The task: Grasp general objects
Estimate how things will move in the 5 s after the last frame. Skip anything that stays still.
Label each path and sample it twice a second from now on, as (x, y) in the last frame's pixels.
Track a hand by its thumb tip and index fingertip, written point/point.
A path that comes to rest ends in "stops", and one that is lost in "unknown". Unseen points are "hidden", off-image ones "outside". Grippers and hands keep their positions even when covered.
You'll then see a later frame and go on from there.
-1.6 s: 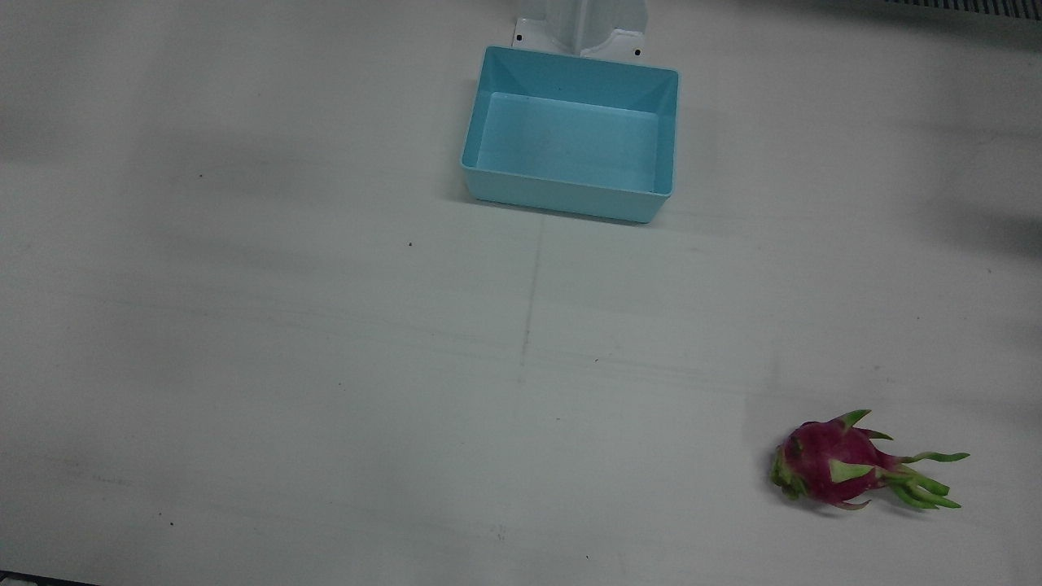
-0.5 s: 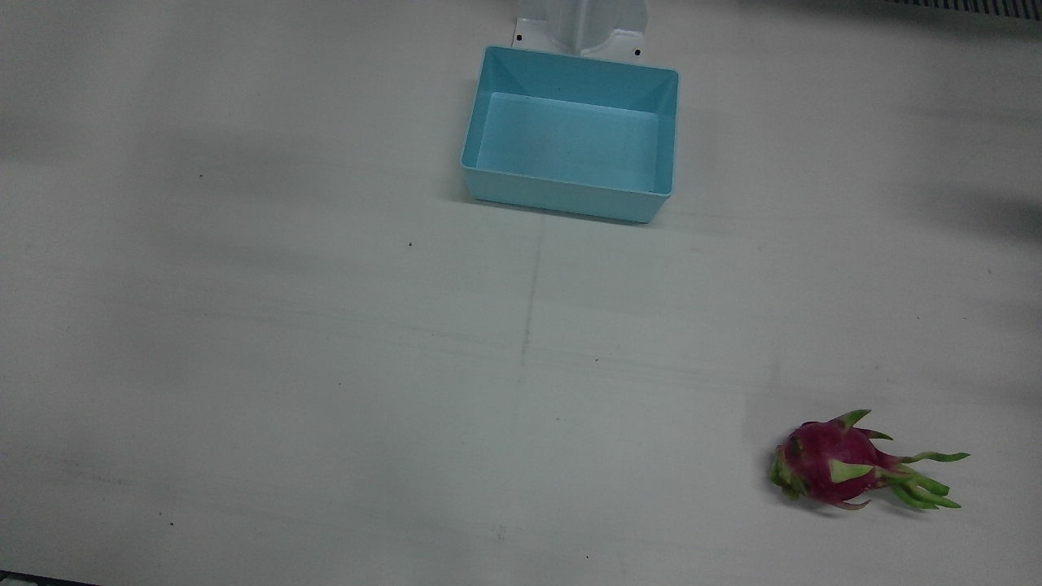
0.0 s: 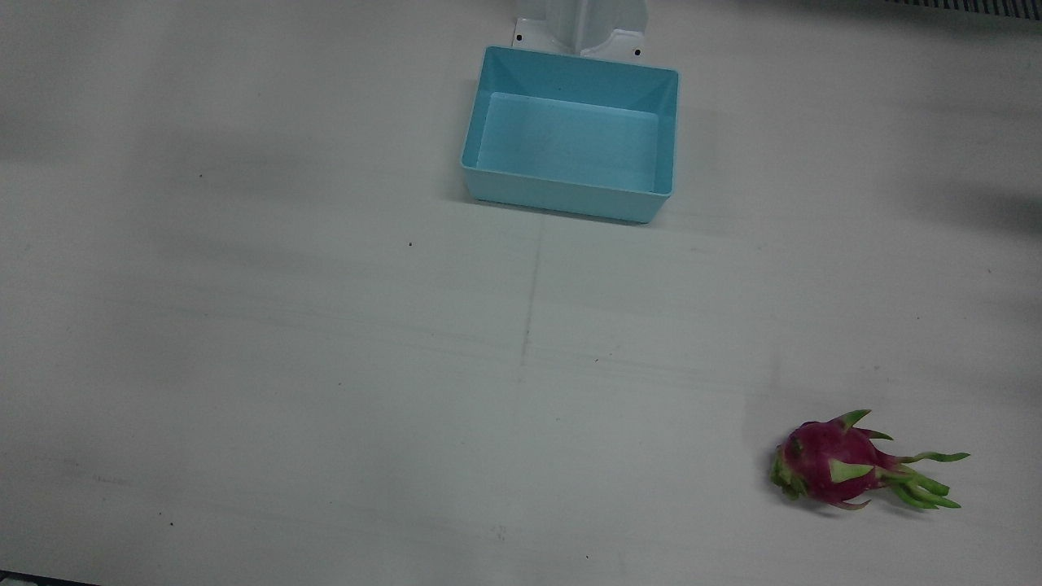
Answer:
five-fingered robot hand: outside outside outside outside outside (902, 258)/(958, 471) (864, 284)/(928, 487) (827, 311)/(898, 503) (799, 333)/(869, 521) (782, 345)/(845, 526) (773, 348)/(826, 516)

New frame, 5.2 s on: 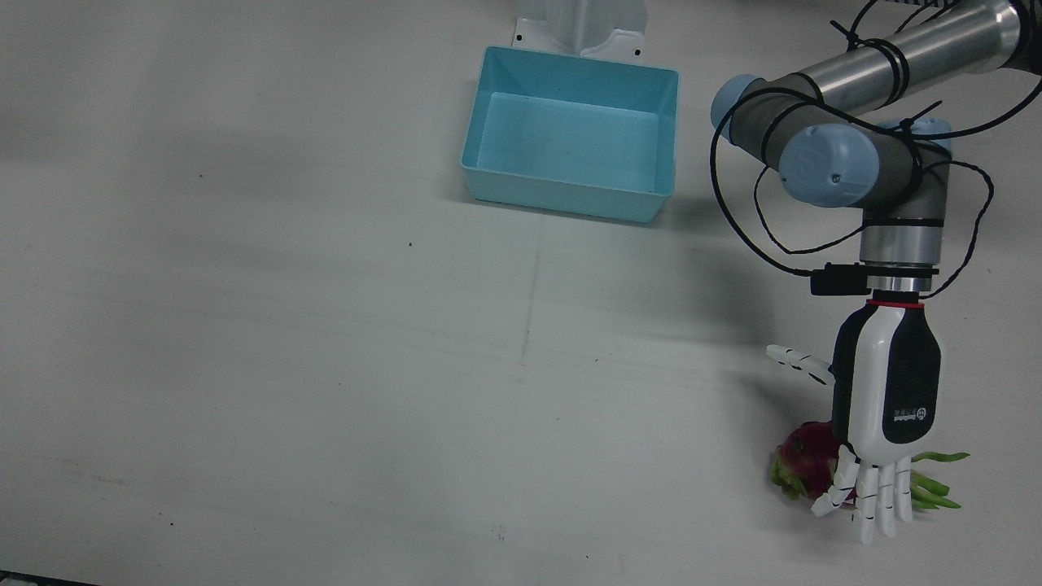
pink dragon fruit: (847, 464) (847, 464) (847, 464) (846, 464) (846, 464) (845, 464) (845, 465) (853, 472) (852, 467) (811, 408) (769, 349)
five-fingered robot hand: (768, 350)/(817, 511) (781, 365)/(831, 520) (794, 379)/(844, 529) (797, 387)/(845, 532) (792, 390)/(837, 531) (788, 393)/(828, 529) (790, 414)/(828, 521) (803, 434)/(843, 522) (807, 430)/(847, 515) (770, 360)/(790, 457) (733, 289)/(734, 400)

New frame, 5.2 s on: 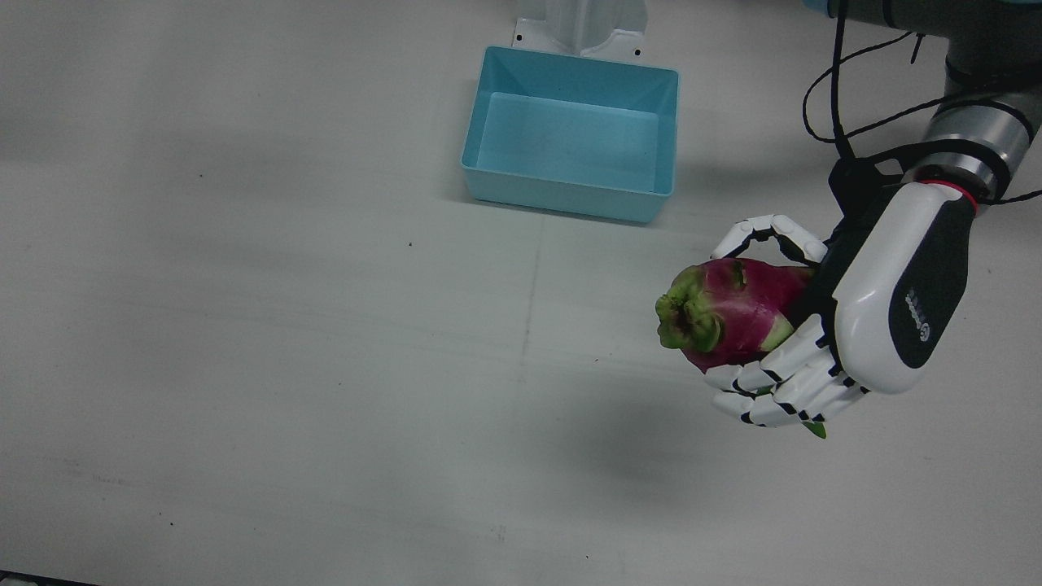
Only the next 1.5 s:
pink dragon fruit: (751, 322) (683, 202) (616, 85) (571, 33)
five-fingered robot hand: (716, 257)/(708, 374) (678, 144)/(633, 235) (638, 35)/(559, 98) (583, 0)/(519, 26)

